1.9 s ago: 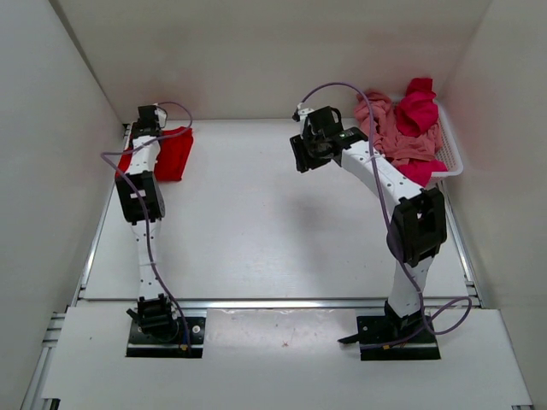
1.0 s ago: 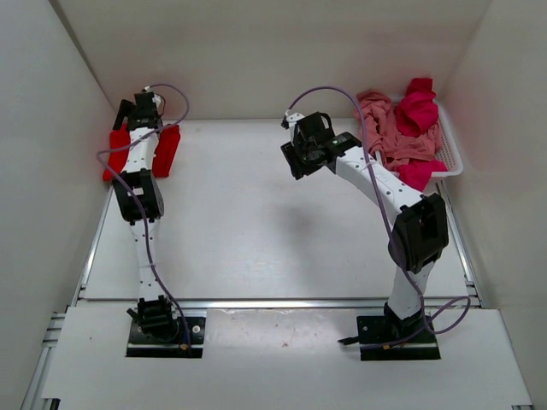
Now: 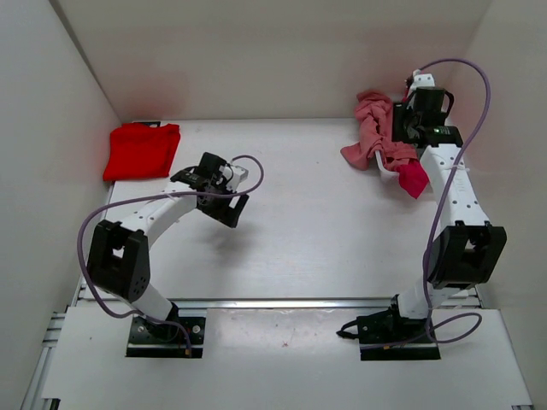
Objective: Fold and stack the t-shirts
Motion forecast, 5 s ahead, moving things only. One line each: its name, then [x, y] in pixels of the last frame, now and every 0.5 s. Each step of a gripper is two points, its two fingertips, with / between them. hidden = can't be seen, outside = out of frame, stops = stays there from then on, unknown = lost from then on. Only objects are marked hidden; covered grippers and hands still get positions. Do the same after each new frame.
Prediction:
magenta t-shirt: [417, 135] [417, 132] [416, 130] [429, 125] [466, 114] [388, 96] [309, 140] [319, 136] [317, 186] [315, 198] [256, 233]
left gripper: [217, 220]/[234, 227] [214, 217]/[231, 225] [210, 215]/[227, 223] [208, 212]/[225, 221] [209, 209]/[225, 217] [188, 197]/[207, 201] [163, 185]/[182, 187] [166, 184]/[185, 186] [176, 186]/[195, 189] [179, 188]/[197, 191] [193, 199]/[213, 198]
right gripper: [396, 141]/[415, 143] [400, 145]/[414, 147] [405, 149]/[414, 150] [429, 123]/[435, 124] [489, 44]/[494, 46] [355, 16]/[359, 17] [329, 45]/[332, 48] [331, 59]/[336, 62] [296, 166]/[312, 160] [307, 195]/[313, 194] [264, 209]/[273, 207]

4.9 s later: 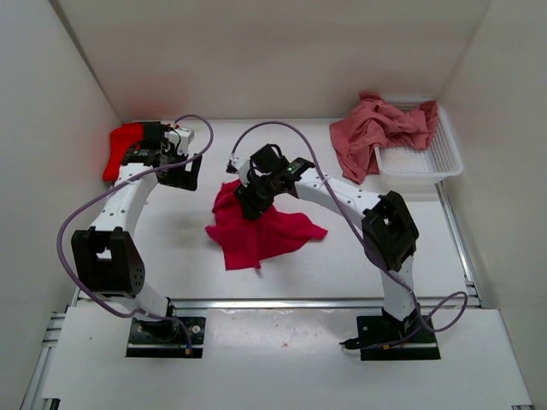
magenta t-shirt: [259, 227] [247, 252] [247, 248] [279, 222] [284, 213] [287, 208] [286, 209] [284, 212] [281, 213] [282, 211] [275, 189]
left gripper: [175, 187]/[194, 190] [252, 238]/[275, 223] [289, 250]/[307, 244] [320, 181]/[326, 180] [249, 213]/[260, 213] [203, 228]/[220, 226] [231, 200]/[247, 196] [273, 183]/[287, 187] [283, 177]/[294, 181] [287, 177]/[291, 177] [231, 148]/[234, 149]
right gripper: [249, 218]/[255, 216] [316, 182]/[334, 177] [366, 178]/[385, 178] [373, 182]/[392, 182] [359, 189]/[378, 188] [354, 199]/[373, 198] [368, 215]/[383, 215] [374, 233]/[380, 232] [370, 241]/[374, 240] [375, 202]/[379, 202] [389, 156]/[393, 157]

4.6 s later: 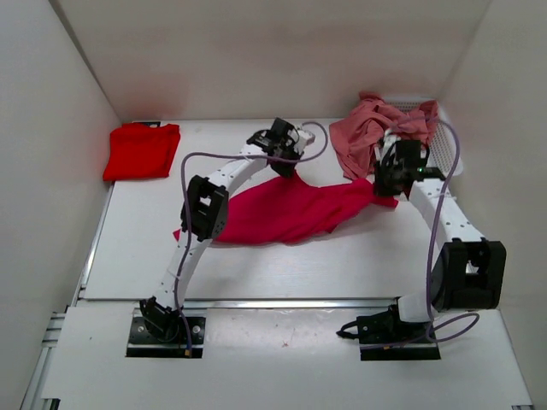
magenta t-shirt: [282, 211] [274, 185] [265, 159] [265, 153] [265, 147] [260, 119] [269, 174] [274, 192] [278, 202] stops
left gripper: [287, 177]/[291, 177] [221, 142]/[223, 144] [154, 108]/[156, 111] [124, 88]/[127, 92] [148, 94]/[150, 97] [103, 92]/[106, 97] [128, 100]/[130, 104] [146, 136]/[158, 138] [154, 196]/[175, 197] [161, 234]/[183, 237] [173, 239]/[191, 244]
right gripper: [376, 195]/[380, 195] [392, 149]/[395, 150] [408, 102]/[410, 105] [409, 83]/[411, 87] [369, 80]/[372, 84] [414, 70]/[416, 74] [394, 98]/[397, 101] [366, 133]/[378, 132] [345, 197]/[365, 191] [352, 248]/[375, 239] [354, 265]/[378, 257]

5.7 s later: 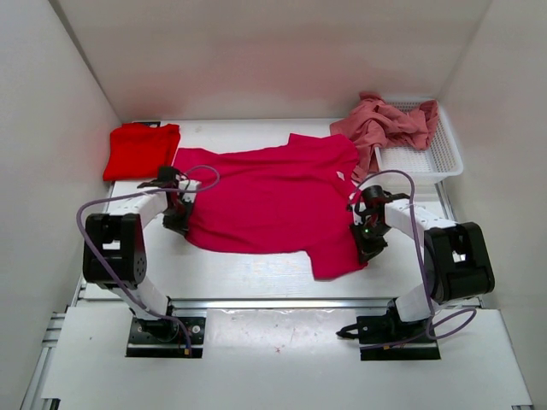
magenta t-shirt: [277, 202] [264, 199] [259, 202] [255, 205] [256, 204] [257, 204] [258, 203] [263, 202] [265, 199] [265, 207] [265, 212]
left gripper: [183, 234]/[187, 235] [158, 222]/[163, 223] [151, 222]/[155, 222] [146, 222]/[150, 222] [149, 229]/[154, 229] [153, 237]/[157, 237] [156, 243]/[161, 243] [152, 235]/[156, 235] [154, 216]/[159, 216] [154, 241]/[158, 241] [153, 263]/[157, 263]
right gripper: [361, 262]/[365, 261] [349, 240]/[353, 238] [340, 233]/[345, 232] [334, 227]/[338, 227] [338, 228]/[342, 229] [342, 229]/[346, 230] [346, 229]/[350, 231] [349, 217]/[352, 220] [353, 205]/[356, 208] [356, 231]/[359, 233] [358, 249]/[362, 251]

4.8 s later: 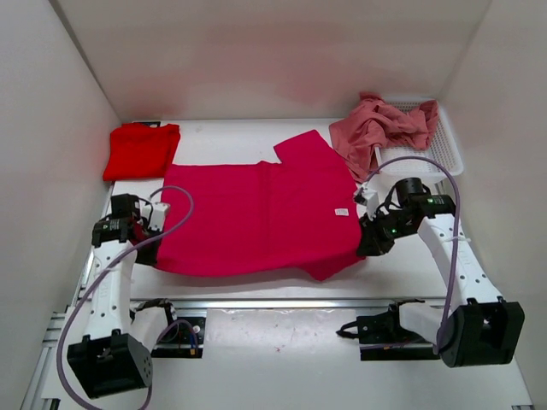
magenta t-shirt: [265, 214] [265, 210] [265, 205] [265, 203] [265, 203] [266, 204] [271, 208] [273, 217] [273, 223] [273, 228] [272, 233]
left gripper: [152, 265]/[156, 265] [154, 259]/[158, 259] [157, 237]/[161, 237] [152, 221]/[161, 223] [137, 219]/[155, 223] [145, 243]/[161, 244] [153, 249]/[157, 249] [159, 247]/[163, 247] [158, 254]/[163, 254] [158, 260]/[162, 260] [154, 260]/[162, 261]
right gripper: [357, 253]/[361, 255] [360, 244]/[363, 245] [358, 226]/[362, 228] [357, 217]/[364, 217] [361, 218]/[378, 214] [359, 247]/[374, 243] [371, 252]/[375, 251] [371, 275]/[375, 274] [374, 280]/[378, 278] [377, 284]/[381, 283] [373, 281]/[382, 283]

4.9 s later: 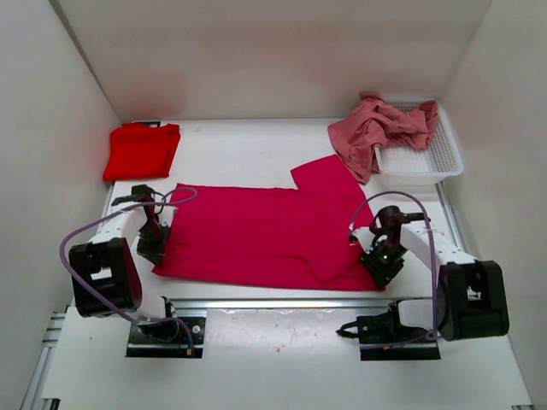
left gripper: [157, 265]/[162, 265] [145, 244]/[162, 248] [151, 243]/[169, 249] [154, 246]/[170, 252] [152, 247]/[167, 252] [150, 247]/[166, 251] [149, 248]/[164, 251] [142, 261]/[159, 263] [152, 270]/[160, 270] [156, 278]/[160, 278] [149, 282]/[161, 286]
right gripper: [379, 288]/[384, 286] [352, 259]/[375, 271] [339, 266]/[367, 274] [335, 276]/[363, 278] [330, 264]/[357, 266] [316, 223]/[341, 232] [311, 193]/[333, 208] [356, 226]/[372, 220] [370, 256]/[379, 252] [376, 275]/[380, 273] [368, 275]/[385, 288]

